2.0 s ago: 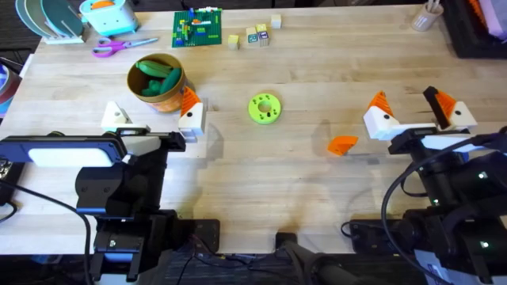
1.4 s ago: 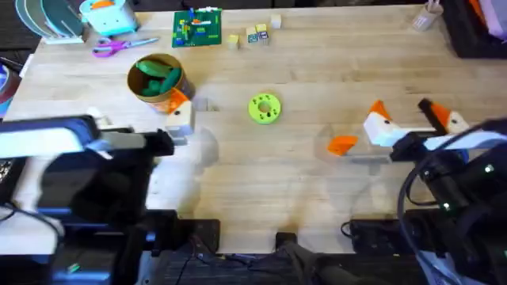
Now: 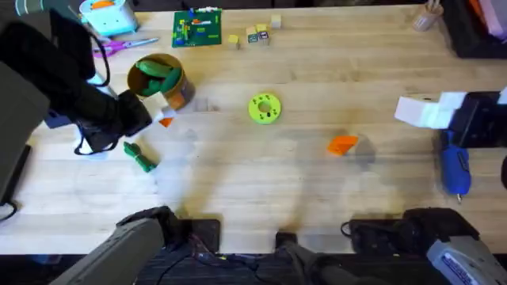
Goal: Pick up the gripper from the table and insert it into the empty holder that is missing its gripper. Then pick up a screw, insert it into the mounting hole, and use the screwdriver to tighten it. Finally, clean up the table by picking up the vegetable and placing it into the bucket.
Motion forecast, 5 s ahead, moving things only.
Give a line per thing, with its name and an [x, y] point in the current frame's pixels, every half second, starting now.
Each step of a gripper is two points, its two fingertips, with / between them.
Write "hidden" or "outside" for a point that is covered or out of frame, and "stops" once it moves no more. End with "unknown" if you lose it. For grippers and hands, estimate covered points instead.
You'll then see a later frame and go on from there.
left gripper: [107, 131]/[167, 127] [158, 104]/[220, 110] [209, 78]/[273, 94] [260, 52]/[326, 78] [253, 48]/[324, 78] [239, 55]/[311, 95] [224, 92]/[291, 129] [219, 109]/[281, 144] stops
right gripper: [404, 116]/[424, 105] [404, 116]/[424, 105] [404, 116]/[424, 105] [404, 116]/[424, 105] [404, 116]/[424, 105] [404, 116]/[424, 105] [404, 116]/[424, 105] [404, 116]/[424, 105] [404, 116]/[424, 105] [402, 116]/[422, 105] [342, 154]/[372, 129]

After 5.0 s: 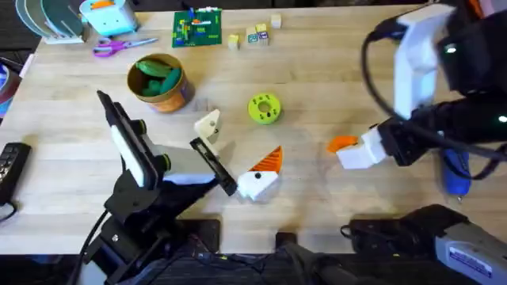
orange gripper fingertip: [342, 145] [342, 145] [342, 145] [340, 145] [320, 94] [290, 105] [262, 130] [255, 130] [247, 130] [236, 127] [239, 131]
left gripper: [219, 110]/[280, 146] [219, 110]/[280, 146] [219, 110]/[280, 146] [219, 110]/[280, 146] [219, 110]/[280, 146] [226, 114]/[286, 156] [234, 117]/[291, 166] [234, 117]/[290, 166] [231, 116]/[288, 163] [226, 114]/[284, 154] [231, 116]/[288, 162]
right gripper: [342, 154]/[372, 129] [339, 153]/[359, 131] [338, 151]/[354, 133] [340, 147]/[347, 138] [320, 96]/[323, 89] [295, 104]/[298, 105] [274, 123]/[277, 133] [266, 122]/[270, 131] [255, 120]/[258, 129] [238, 116]/[241, 127] [235, 115]/[246, 130]

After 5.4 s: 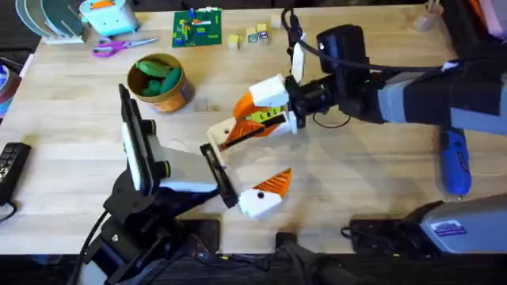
left gripper: [235, 118]/[291, 168] [268, 131]/[293, 173] stops
right gripper: [234, 114]/[250, 132] [245, 94]/[255, 112] [261, 75]/[283, 81] [262, 108]/[271, 106] [263, 111]/[271, 109] [264, 114]/[271, 111] [265, 117]/[271, 113] [268, 112]/[272, 109] [274, 89]/[278, 86] [262, 86]/[266, 84] [246, 110]/[249, 108]

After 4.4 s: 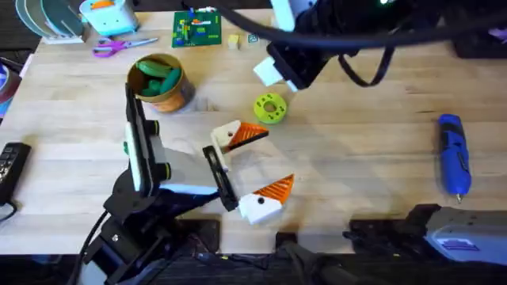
orange gripper fingertip: [245, 135] [245, 135] [245, 135] [245, 135] [245, 135] [245, 135] [245, 135] [245, 135] [246, 138] [253, 150] [256, 155]
small black screw: hidden hidden hidden hidden hidden [231, 134] [231, 134] [231, 134] [232, 136] [238, 149] [240, 154]
left gripper: [268, 131]/[294, 173] [268, 131]/[294, 173] [268, 131]/[293, 173] [268, 131]/[293, 173] [268, 131]/[293, 173] [268, 131]/[293, 173] [268, 131]/[293, 173] [268, 131]/[293, 173] [269, 133]/[292, 171] [276, 145]/[284, 158] [279, 150]/[280, 153]
right gripper: [265, 82]/[269, 79] [249, 105]/[253, 103] [232, 129]/[236, 127] [230, 134]/[238, 128] [232, 135]/[244, 124] [254, 130]/[272, 110] [303, 133]/[326, 109] [333, 143]/[355, 118] [334, 146]/[350, 113] [340, 135]/[360, 104] [385, 117]/[423, 104]

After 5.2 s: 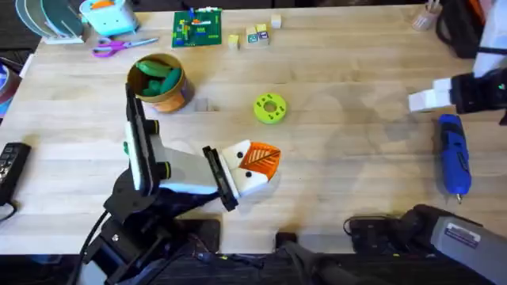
blue electric screwdriver: [454, 156] [454, 156] [454, 156] [453, 156] [452, 156] [451, 156] [450, 153] [442, 134] [401, 105] [359, 76] [315, 56]
right gripper: [414, 109]/[462, 106] [437, 125]/[486, 127] [422, 135]/[470, 141] [420, 137]/[465, 142] [424, 138]/[461, 142] [427, 138]/[459, 142] [429, 134]/[460, 139] [429, 116]/[456, 120] [388, 90]/[413, 85] [347, 64]/[370, 50] [302, 48]/[323, 26]

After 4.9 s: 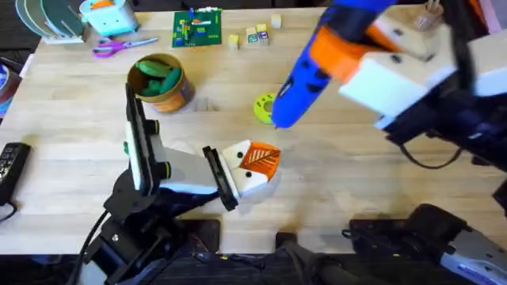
blue electric screwdriver: [326, 52] [270, 69] [244, 77] [242, 78] [242, 78] [242, 79] [243, 74] [277, 45] hidden hidden [326, 85]
right gripper: [314, 44]/[336, 21] [250, 67]/[273, 43] [221, 77]/[244, 54] [219, 78]/[242, 55] [219, 78]/[242, 56] [220, 79]/[242, 57] [221, 75]/[243, 53] [255, 45]/[277, 24] [313, 67]/[330, 52] [326, 94]/[339, 79] [315, 99]/[332, 76]

